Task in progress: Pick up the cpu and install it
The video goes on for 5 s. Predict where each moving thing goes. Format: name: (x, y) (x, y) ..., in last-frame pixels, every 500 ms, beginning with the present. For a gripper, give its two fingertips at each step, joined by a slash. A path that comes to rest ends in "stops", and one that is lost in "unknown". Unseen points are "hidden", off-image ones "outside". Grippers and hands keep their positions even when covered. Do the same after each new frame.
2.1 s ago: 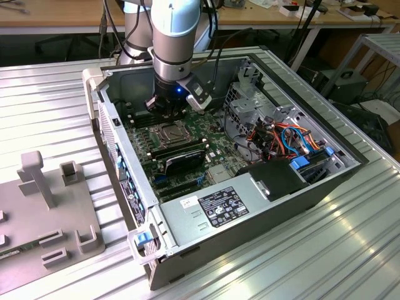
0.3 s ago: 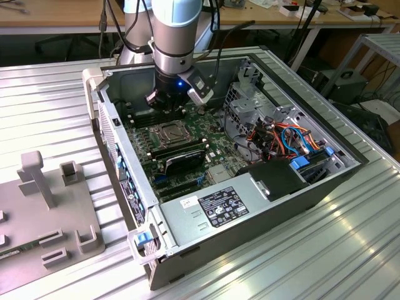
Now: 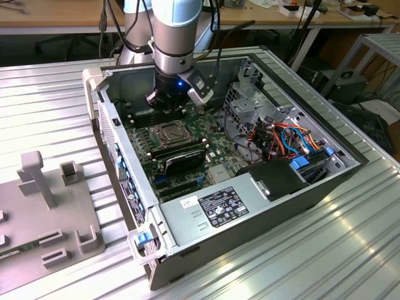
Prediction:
gripper: (170, 116)/(170, 116) (166, 117)/(165, 117) (165, 118)/(165, 118) (166, 118)/(166, 118) (167, 120)/(167, 120) (170, 124)/(170, 124) (171, 126)/(171, 126) stops

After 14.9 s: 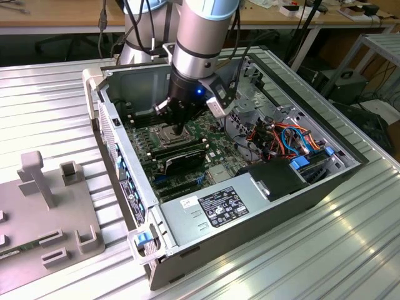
gripper: (177, 131)/(177, 131) (176, 132)/(176, 132) (174, 132)/(173, 132) (172, 133)/(172, 133) (171, 134)/(171, 134) (171, 134)/(171, 134) (170, 135)/(170, 135) (170, 135)/(169, 135) (170, 135)/(169, 136) (169, 138)/(169, 138) (169, 140)/(168, 140)

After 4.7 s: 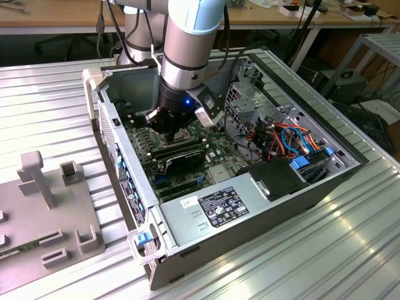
gripper: (169, 139)/(169, 139) (168, 140)/(168, 140) (166, 142)/(166, 142) (166, 143)/(165, 143) (166, 143)/(165, 143) stops

